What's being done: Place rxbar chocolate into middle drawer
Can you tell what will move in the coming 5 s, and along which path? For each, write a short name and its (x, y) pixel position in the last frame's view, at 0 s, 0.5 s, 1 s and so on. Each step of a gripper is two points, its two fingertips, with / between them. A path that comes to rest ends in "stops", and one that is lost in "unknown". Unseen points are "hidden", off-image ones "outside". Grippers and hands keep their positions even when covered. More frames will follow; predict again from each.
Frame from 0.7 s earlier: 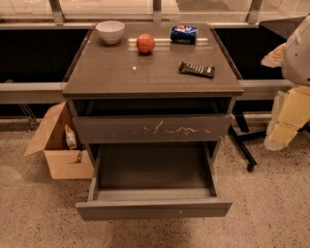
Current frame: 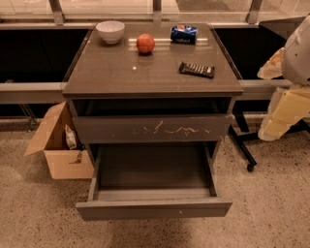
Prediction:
robot gripper with yellow fingers: (264, 137)/(260, 75) (271, 144)/(263, 64) (254, 130)/(250, 53) (228, 111)/(230, 48) (220, 106)/(226, 48) (218, 99)/(227, 45) (213, 87)/(226, 42) (205, 83)/(220, 43) (197, 81)/(213, 47) (191, 81)/(206, 52) (190, 83)/(203, 58)

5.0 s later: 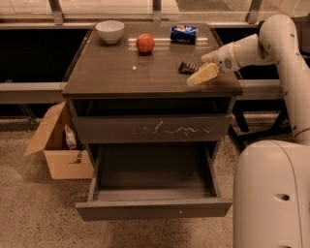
black rxbar chocolate bar: (197, 70) (194, 72) (190, 75) (188, 72) (187, 72) (185, 78) (181, 89) (180, 122) (178, 156) (178, 179) (178, 179)
robot gripper with yellow fingers: (190, 83)/(203, 58) (190, 80)/(198, 63) (190, 77)/(193, 68) (189, 72)/(190, 66) (189, 70)/(188, 66) (186, 77)/(185, 72) (181, 90)/(180, 85) (179, 110)/(178, 106) (178, 131)/(176, 127) (179, 146)/(178, 142) (190, 138)/(188, 134)

